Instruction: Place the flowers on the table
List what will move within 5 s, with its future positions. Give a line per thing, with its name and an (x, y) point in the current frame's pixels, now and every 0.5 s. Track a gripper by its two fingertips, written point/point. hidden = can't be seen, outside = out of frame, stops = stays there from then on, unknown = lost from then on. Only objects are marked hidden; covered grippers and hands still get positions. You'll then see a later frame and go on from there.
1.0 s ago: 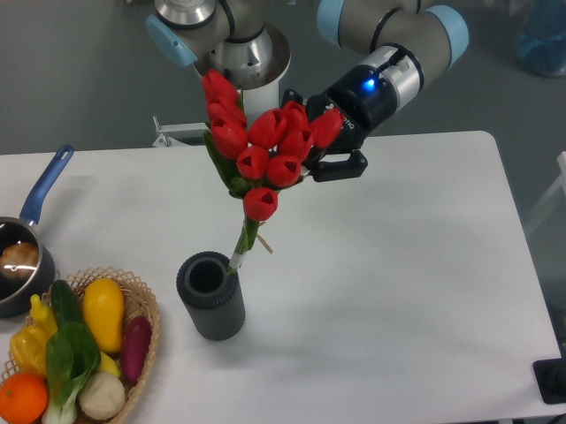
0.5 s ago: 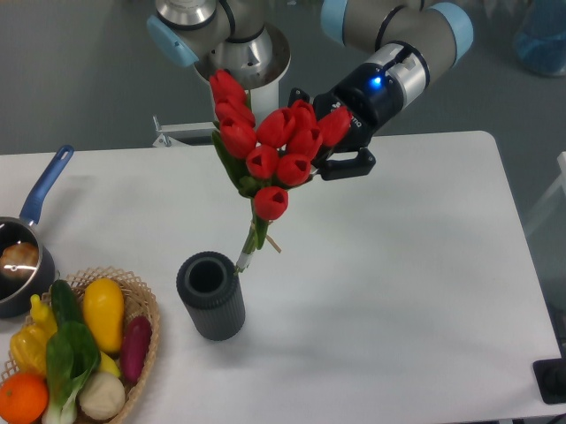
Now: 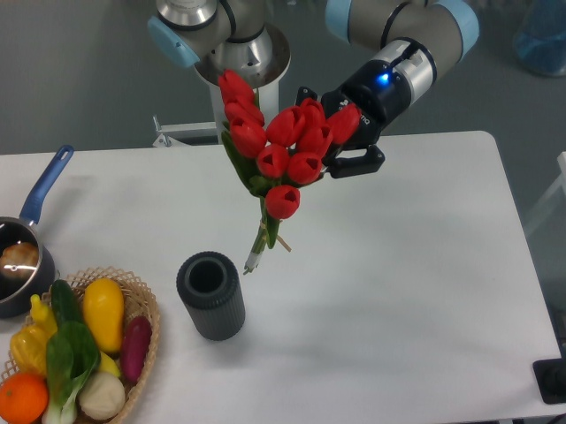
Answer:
red tulip bouquet: (281, 155) (284, 159) (290, 164) (293, 175) (303, 195) (301, 210) (293, 215) (291, 218) (287, 229) (284, 241) (285, 252)
gripper: (296, 183)/(281, 170) (299, 185)/(284, 173) (308, 183)/(293, 171) (316, 192)/(300, 182) (335, 202)/(321, 195) (337, 204)/(322, 197) (321, 203)/(308, 196) (315, 209)/(304, 201) (306, 225)/(296, 216) (301, 237)/(291, 229) (306, 248)/(296, 239)

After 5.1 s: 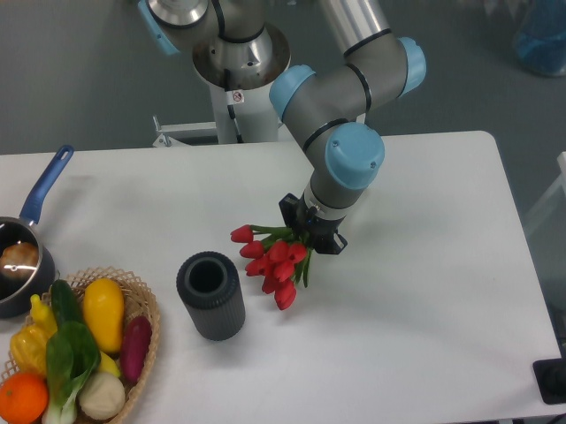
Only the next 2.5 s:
gripper: (307, 249)/(296, 241) (303, 250)/(293, 241) (299, 251)/(287, 241) (303, 254)/(285, 237) (322, 253)/(291, 227) (349, 249)/(307, 220)

